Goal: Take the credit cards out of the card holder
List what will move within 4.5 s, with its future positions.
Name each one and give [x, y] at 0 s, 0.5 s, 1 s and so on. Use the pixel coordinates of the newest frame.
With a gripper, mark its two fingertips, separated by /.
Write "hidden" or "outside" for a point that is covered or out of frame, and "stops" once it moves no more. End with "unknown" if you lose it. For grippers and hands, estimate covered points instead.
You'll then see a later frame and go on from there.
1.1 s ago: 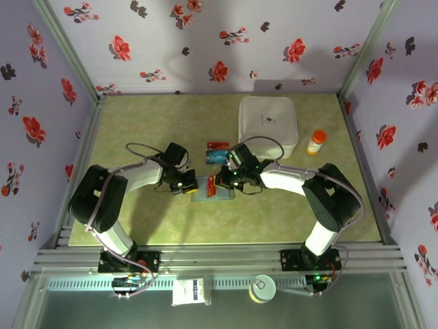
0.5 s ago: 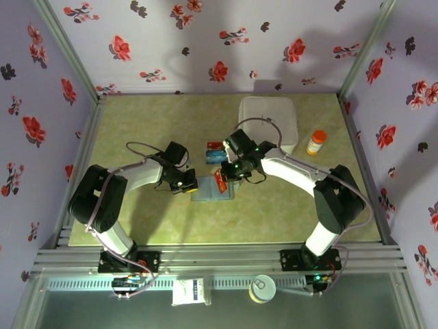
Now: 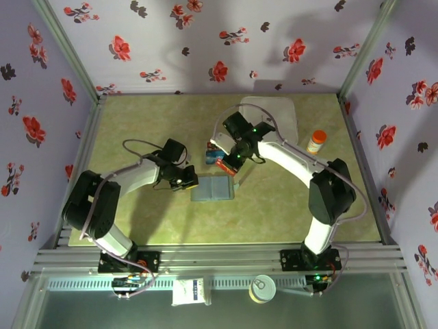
red credit card: [226, 167] [222, 153] [219, 142] [218, 144] stops
robot's left gripper: [196, 183]/[197, 183] [193, 177]/[194, 177] [193, 170]/[194, 169] [194, 165]/[195, 164] [185, 164]/[189, 162] [161, 155]/[178, 150] [128, 154]/[151, 149] [120, 149]/[144, 147] [121, 155]/[145, 153] [122, 152]/[145, 151]
robot's right gripper: [226, 163]/[226, 163] [222, 142]/[222, 141] [220, 138]/[220, 137] [219, 140]/[219, 139] [222, 138]/[223, 133] [232, 149]/[240, 138] [265, 156]/[287, 147] [283, 151]/[307, 151] [293, 151]/[317, 154] [295, 150]/[318, 154]

